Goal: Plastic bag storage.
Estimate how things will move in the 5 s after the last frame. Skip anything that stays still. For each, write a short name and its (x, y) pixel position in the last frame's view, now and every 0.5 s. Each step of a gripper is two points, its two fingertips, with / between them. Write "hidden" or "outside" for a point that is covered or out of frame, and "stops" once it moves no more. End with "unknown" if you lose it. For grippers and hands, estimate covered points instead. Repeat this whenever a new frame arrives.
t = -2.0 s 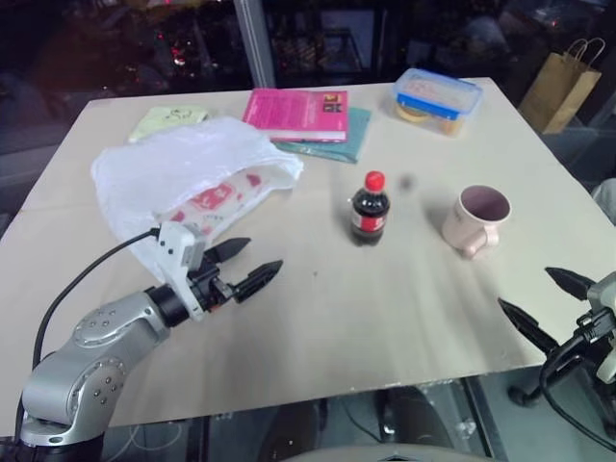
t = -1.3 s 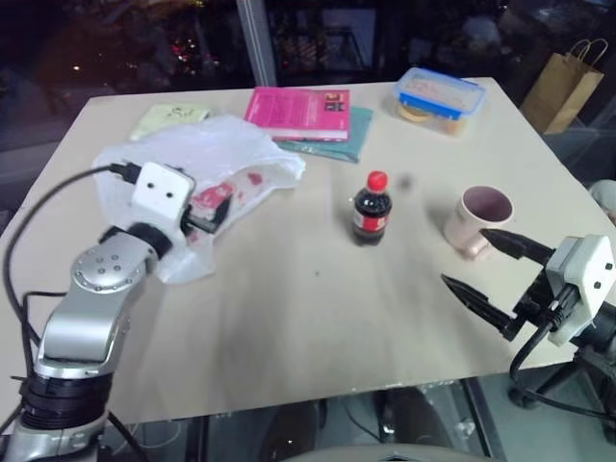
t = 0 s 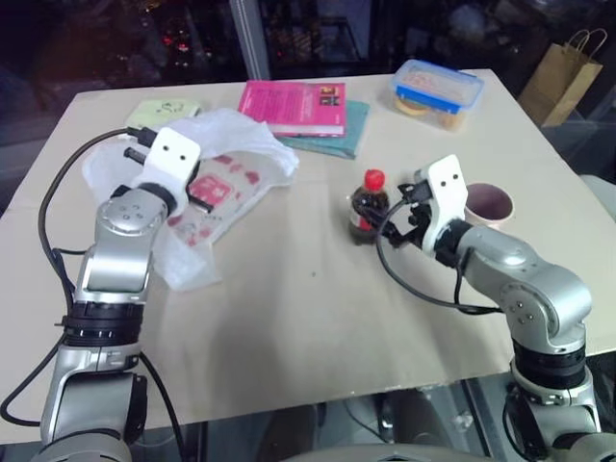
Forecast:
white plastic bag: (189, 185) (193, 189) (197, 196) (211, 213) (223, 229) (221, 227) (224, 223) (233, 218) (238, 219) stops
cola bottle with red cap: (370, 211) (354, 201) (300, 175) (282, 183) (263, 191) (246, 200) (245, 208) (248, 212) hidden hidden hidden
pink mug: (476, 220) (476, 220) (476, 220) (476, 220) (476, 220) (476, 220) (476, 220) (476, 220) (476, 220) (476, 220) (420, 212)
left gripper: (179, 150)/(198, 161) (206, 155)/(214, 159) (237, 152)/(243, 154) (245, 164)/(250, 166) (250, 176)/(254, 178) (223, 175)/(227, 177) (228, 173)/(231, 175) (238, 176)/(242, 178) (255, 175)/(259, 177) (272, 175)/(276, 176) (275, 169)/(278, 171)
right gripper: (354, 205)/(397, 184) (334, 217)/(365, 195) (279, 198)/(305, 174) (262, 199)/(282, 180) (245, 202)/(258, 186) (230, 218)/(243, 199) (227, 213)/(244, 197) (241, 211)/(269, 195) (332, 220)/(366, 205) (423, 228)/(462, 214) (420, 226)/(443, 220)

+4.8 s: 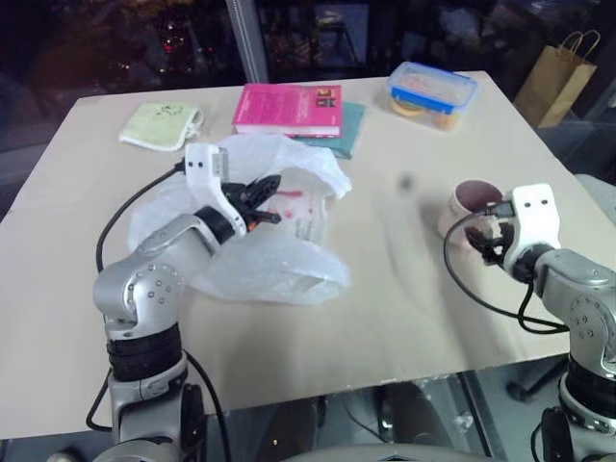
pink mug: (471, 215) (345, 207) (241, 207) hidden hidden hidden hidden hidden hidden hidden hidden
left gripper: (277, 173)/(281, 175) (271, 162)/(274, 164) (261, 173)/(265, 175) (260, 174)/(263, 176) (259, 174)/(262, 176) (258, 176)/(271, 181) (278, 257)/(287, 281) (294, 299)/(309, 322) (303, 277)/(326, 281) (306, 226)/(309, 228) (291, 283)/(308, 294)
right gripper: (466, 228)/(494, 222) (350, 224)/(366, 217) (257, 212)/(266, 202) (294, 202)/(314, 180) (319, 192)/(347, 162) (319, 179)/(335, 162) (335, 172)/(341, 167) (344, 172)/(348, 169) (348, 172)/(352, 168) (353, 173)/(357, 169) (354, 154)/(358, 150)

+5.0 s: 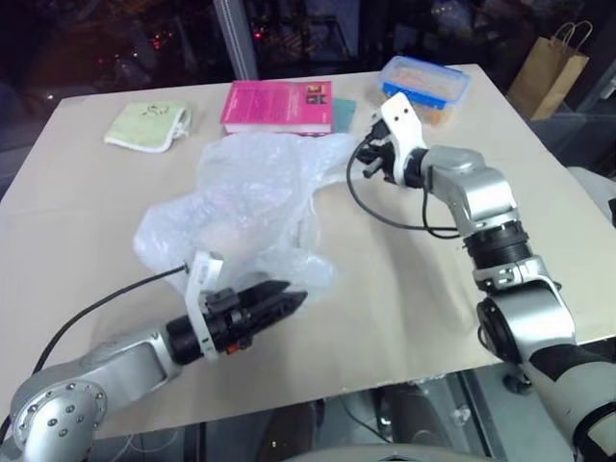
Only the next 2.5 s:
white plastic bag: (246, 214) (248, 208) (249, 203) (280, 124) (315, 127) (337, 178)
left gripper: (291, 283)/(308, 294) (308, 257)/(319, 263) (326, 230)/(331, 233) outside (291, 140)/(295, 142) (265, 174)/(288, 182)
right gripper: (354, 154)/(358, 150) (353, 156)/(357, 152) (352, 158)/(355, 154) outside (427, 151)/(431, 147) (423, 194)/(446, 173)

